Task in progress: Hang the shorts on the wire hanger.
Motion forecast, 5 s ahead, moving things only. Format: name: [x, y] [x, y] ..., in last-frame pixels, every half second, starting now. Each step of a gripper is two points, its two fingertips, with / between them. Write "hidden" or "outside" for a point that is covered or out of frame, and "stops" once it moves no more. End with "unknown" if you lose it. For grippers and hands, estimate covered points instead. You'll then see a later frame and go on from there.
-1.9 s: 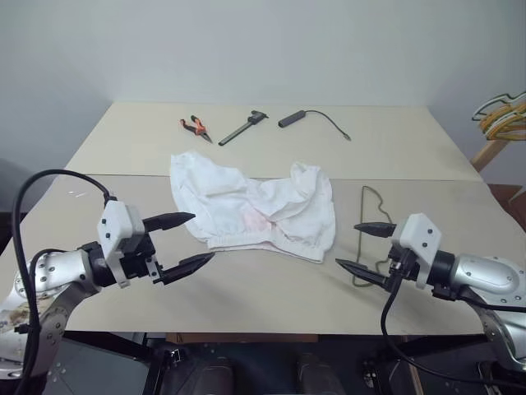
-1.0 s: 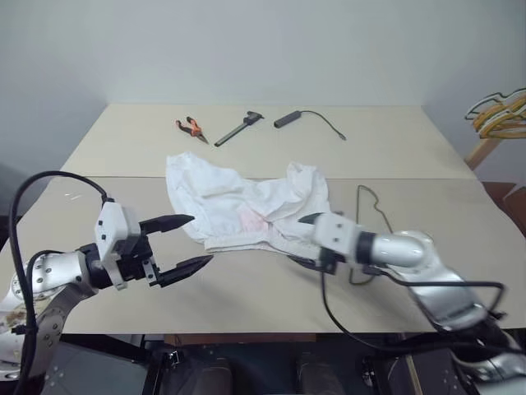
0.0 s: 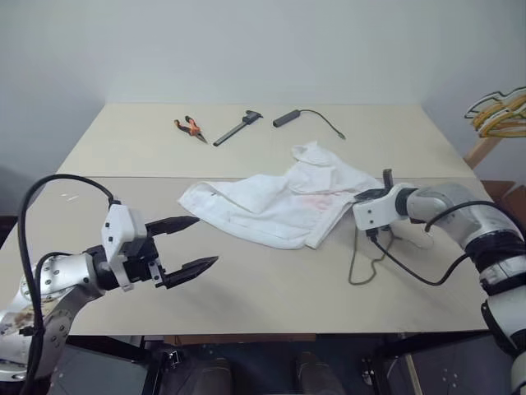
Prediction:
white shorts: [288, 198] [286, 198] [293, 198] [294, 197] [294, 202] [280, 204] [271, 53] [253, 163] [234, 224] [243, 240] [247, 243]
olive green wire hanger: [376, 236] [365, 234] [365, 234] [365, 234] [365, 234] [358, 231] [353, 229] [353, 229] [353, 229] [367, 237] [370, 239]
left gripper: [200, 219]/[219, 257] [202, 220]/[221, 258] [204, 218]/[222, 257] [205, 210]/[219, 247] [205, 218]/[209, 231] [193, 211]/[193, 215] outside [191, 203]/[191, 207] [174, 304]/[175, 309] [163, 280]/[155, 324] [189, 247]/[187, 297]
right gripper: [354, 195]/[354, 198] [325, 224]/[325, 259] [311, 226]/[311, 235] [308, 230]/[308, 232] [316, 227]/[316, 230] [320, 195]/[320, 199] outside [316, 170]/[316, 173] [297, 238]/[299, 241] [343, 234]/[335, 266] [362, 247]/[356, 273]

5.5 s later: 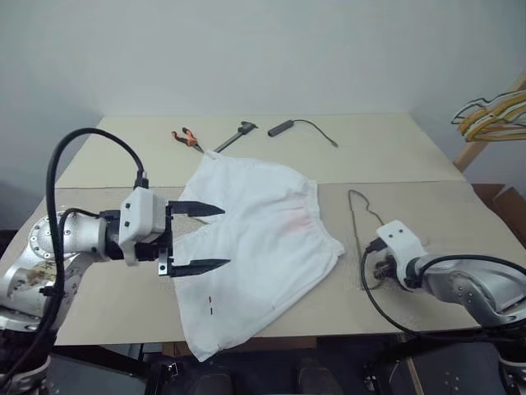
white shorts: [250, 242] [241, 246] [235, 249] [234, 249] [231, 249] [237, 247] [242, 245] stops
olive green wire hanger: [370, 239] [344, 201] [310, 171] [302, 169] [293, 185] [293, 192] [311, 197] [385, 207] [368, 224] [370, 225] [350, 210]
left gripper: [225, 211]/[231, 261] [237, 180]/[250, 218] [250, 184]/[264, 212] [262, 201]/[267, 211] [252, 212]/[254, 217] [251, 215]/[251, 219] [237, 190]/[240, 208] [222, 195]/[231, 231] [231, 209]/[238, 249] [230, 210]/[237, 250] [229, 213]/[235, 253]
right gripper: [376, 264]/[373, 275] [368, 215]/[369, 219] [354, 165]/[354, 169] [352, 156]/[351, 163] [351, 160]/[344, 186] [339, 191]/[335, 207] [342, 225]/[342, 229] [390, 247]/[390, 250] [376, 267]/[377, 270] [378, 269]/[379, 272] [354, 249]/[355, 252]

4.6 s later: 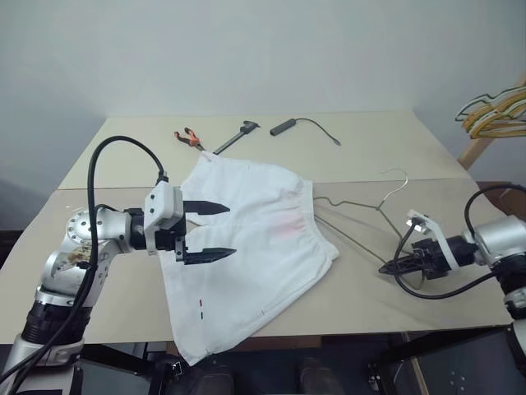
white shorts: [242, 245] [246, 244] [240, 245] [240, 244] [240, 242] [243, 230] [232, 247] [229, 251] [225, 254] [225, 253] [222, 251]
olive green wire hanger: [370, 225] [345, 206] [340, 219] [329, 201] [322, 202] [307, 156] [266, 187] [262, 188] [260, 191] [258, 184] [259, 168]
left gripper: [230, 210]/[237, 250] [228, 214]/[235, 254] [224, 216]/[230, 257] [225, 216]/[231, 258] [225, 217]/[231, 260] [222, 216]/[228, 258] [186, 156]/[188, 207] [203, 171]/[202, 208] [209, 189]/[210, 210] [207, 196]/[209, 204] [208, 192]/[208, 195]
right gripper: [378, 269]/[379, 272] [348, 244]/[349, 247] [359, 260]/[360, 263] [335, 238]/[336, 241] [325, 238]/[325, 241] [316, 201]/[316, 204] [303, 209]/[303, 212] [301, 209]/[301, 212] [301, 210]/[301, 214] [323, 204]/[316, 218] [330, 203]/[318, 225]

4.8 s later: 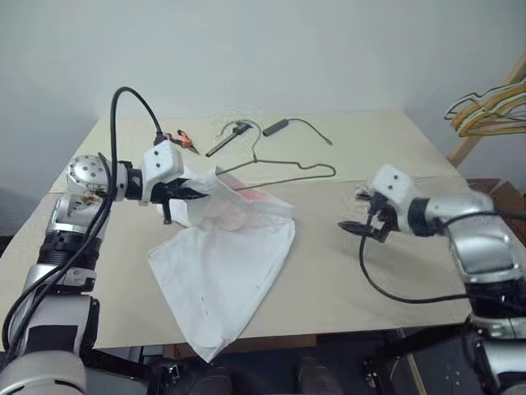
white shorts: [224, 251] [219, 251] [229, 250] [247, 248] [259, 247] stops
olive green wire hanger: [259, 169] [259, 167] [247, 183] [238, 201] [248, 204] [254, 203] [253, 204] [254, 203] [257, 201] [265, 200] [271, 201]
left gripper: [208, 193]/[208, 196] [209, 191]/[209, 193] [199, 203]/[199, 206] [190, 218]/[190, 221] [201, 217]/[201, 220] [208, 214]/[208, 216] [207, 214]/[207, 216] [194, 202]/[197, 220] [188, 200]/[190, 214] [182, 205]/[183, 207] [181, 207]/[182, 210]
right gripper: [355, 194]/[338, 224] [293, 217]/[288, 227] [291, 217]/[291, 220] [316, 204]/[316, 207] [319, 197]/[310, 209] [305, 172]/[292, 194] [265, 175]/[260, 187] [246, 187]/[246, 189] [249, 185]/[249, 188] [258, 184]/[258, 186] [267, 185]/[267, 188]

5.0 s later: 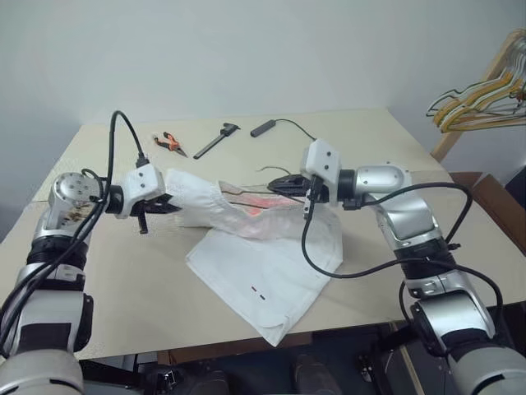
white shorts: [261, 244] [264, 243] [266, 242] [266, 242] [264, 242] [264, 242] [268, 243] [307, 235] [387, 208] [444, 205] [478, 220]
olive green wire hanger: [271, 201] [271, 193] [271, 186] [273, 186] [271, 188] [269, 190] [280, 194] [349, 186] [468, 160] hidden hidden
left gripper: [181, 207]/[182, 210] [204, 188]/[208, 206] [225, 182]/[229, 199] [228, 188]/[228, 192] [228, 188]/[228, 191] [228, 189]/[228, 192] [230, 169]/[234, 190] [245, 140]/[253, 178] [262, 100]/[282, 130] [270, 84]/[293, 113] [272, 86]/[295, 117]
right gripper: [267, 185]/[267, 188] [263, 176]/[263, 179] [259, 169]/[259, 172] [265, 163]/[262, 174] [298, 176]/[289, 204] [306, 194]/[301, 210] [309, 214]/[309, 218] [352, 221]/[352, 227] [435, 196]/[434, 210] [498, 195]/[498, 204] outside

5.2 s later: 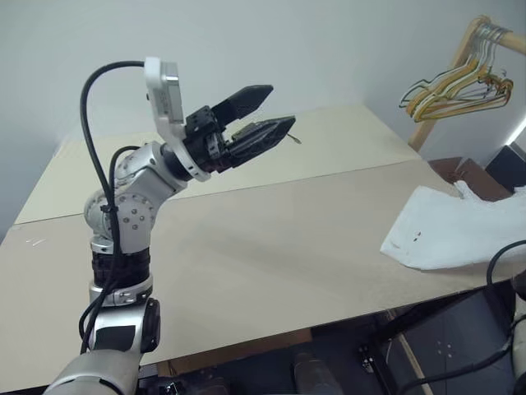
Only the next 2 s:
white shorts: [489, 226] [510, 243] [512, 246] stops
left gripper: [274, 87]/[296, 118] [275, 87]/[297, 121] [276, 88]/[298, 123] [277, 90]/[298, 125] [251, 118]/[274, 153]

